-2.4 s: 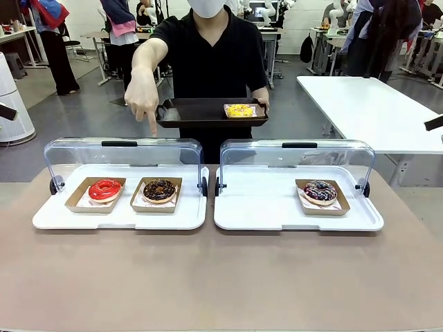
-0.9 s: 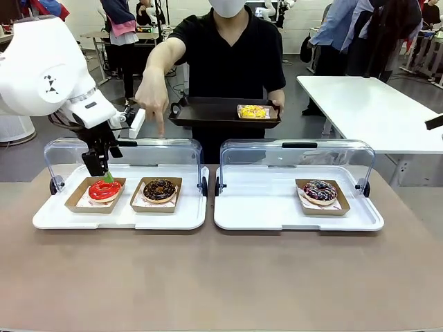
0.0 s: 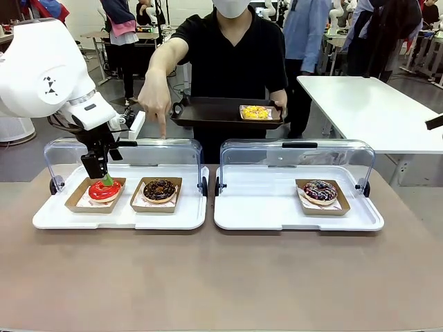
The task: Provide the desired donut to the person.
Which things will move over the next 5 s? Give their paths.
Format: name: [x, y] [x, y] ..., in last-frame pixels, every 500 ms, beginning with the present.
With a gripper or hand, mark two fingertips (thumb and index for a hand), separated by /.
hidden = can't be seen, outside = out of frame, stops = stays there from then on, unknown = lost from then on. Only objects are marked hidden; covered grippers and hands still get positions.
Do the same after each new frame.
hand on the left: [166, 116]/[164, 138] [164, 114]/[162, 136] [162, 114]/[161, 136] [161, 115]/[160, 137] [161, 115]/[160, 137] [161, 115]/[160, 136] [161, 115]/[161, 136] [161, 115]/[161, 136] [160, 115]/[159, 136] [160, 112]/[159, 133] [166, 106]/[164, 123]
robot's left gripper: [110, 185]/[119, 162] [116, 196]/[126, 173] [127, 214]/[137, 191] [131, 216]/[140, 194] [129, 216]/[138, 196] [130, 215]/[138, 194] [132, 219]/[141, 198] [135, 218]/[141, 203] [136, 217]/[140, 207] [137, 216]/[139, 212] [138, 212]/[138, 212]

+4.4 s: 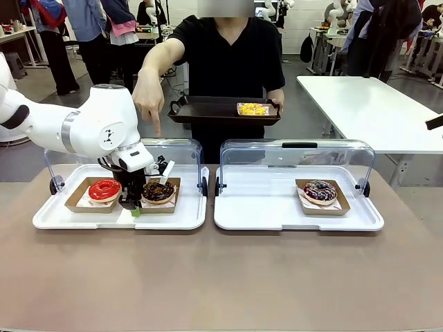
chocolate donut with golden sprinkles in paper box: [156, 194] [150, 193] [144, 192] [137, 180] [129, 161] [121, 142] [121, 142] [121, 142] [130, 135] [152, 118] [174, 100]
black serving tray: [224, 111] [225, 111] [225, 111] [224, 110] [222, 109] [220, 107] [216, 116] [213, 122] [211, 125] stops
yellow donut in paper box: [255, 110] [256, 110] [256, 111] [256, 110] [255, 108] [254, 106] [254, 116] [253, 124] stops
hand on the left: [159, 113]/[159, 135] [165, 107]/[163, 125] [171, 101]/[168, 116] [172, 97]/[169, 111] [171, 95]/[167, 109] [170, 93]/[165, 108] [156, 99]/[150, 117] [150, 104]/[143, 122] [148, 106]/[141, 124] stops
hand on the right: [274, 100]/[280, 111] [275, 100]/[280, 112] [275, 101]/[280, 113] [275, 100]/[280, 112] [274, 98]/[280, 111] [273, 95]/[280, 109] [278, 102]/[285, 117] [280, 107]/[286, 122] stops
robot's left gripper: [137, 217]/[139, 211] [138, 213]/[138, 212] [129, 208]/[129, 208] [98, 189]/[98, 189] [86, 154]/[87, 153] [88, 156]/[88, 156] [88, 156]/[89, 155] [88, 156]/[88, 155] [91, 133]/[92, 133] [133, 85]/[133, 84] [152, 105]/[152, 105]

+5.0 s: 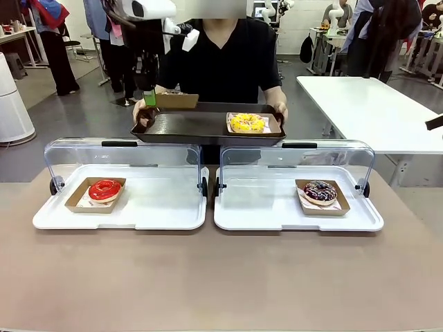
chocolate donut with golden sprinkles in paper box: [174, 100] [177, 114] [179, 119] [175, 122] [174, 123] [174, 122] [177, 115] [190, 109] [214, 103] [264, 96] [312, 93]
black serving tray: [209, 124] [207, 124] [206, 125] [204, 125] [203, 126] [204, 125] [206, 119] [217, 113] [237, 105] [276, 96] [311, 91]
yellow donut in paper box: [252, 124] [250, 124] [249, 126] [247, 126] [246, 126] [246, 125] [247, 118] [254, 111] [271, 102] [302, 90] [325, 82]
hand on the left: [145, 105]/[141, 122] [145, 104]/[141, 122] [145, 106]/[141, 124] [143, 106]/[138, 124] [141, 107]/[138, 125] [142, 107]/[138, 125] [146, 101]/[141, 118] [159, 98]/[154, 114] [180, 96]/[182, 110] [236, 95]/[242, 107] [297, 96]/[301, 105]
hand on the right: [279, 109]/[284, 122] [278, 108]/[282, 122] [277, 109]/[281, 123] [275, 110]/[279, 124] [273, 110]/[278, 124] [273, 110]/[277, 123] [272, 104]/[277, 117] [273, 99]/[279, 110] [280, 91]/[287, 100] [291, 80]/[301, 84] [298, 73]/[310, 75]
robot's left gripper: [152, 105]/[152, 105] [156, 119]/[157, 118] [155, 126]/[162, 119] [154, 125]/[164, 115] [153, 124]/[163, 114] [142, 117]/[154, 104] [66, 149]/[86, 129] [53, 169]/[72, 147] [53, 169]/[73, 147] [54, 161]/[73, 140] [0, 152]/[28, 130]

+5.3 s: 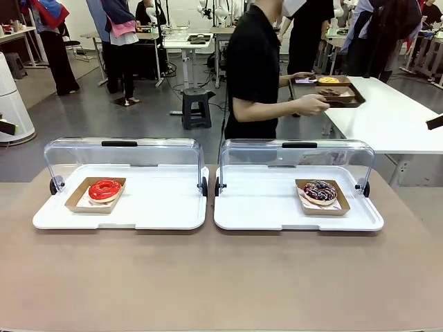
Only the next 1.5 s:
chocolate donut with golden sprinkles in paper box: [334, 94] [361, 100] [382, 113] [388, 120]
black serving tray: [327, 92] [350, 96] [371, 110] [378, 117]
yellow donut in paper box: [332, 82] [350, 86] [368, 99] [375, 106]
hand on the left: [325, 98]/[329, 106] [360, 106]/[363, 112] [385, 123]/[385, 131] [393, 130]/[395, 138]
hand on the right: [302, 74]/[314, 75] [316, 80]/[327, 81] [337, 91]/[349, 94] [344, 98]/[355, 101]
robot's left gripper: outside/[16, 132] outside/[2, 133] outside/[7, 134] outside/[6, 134]

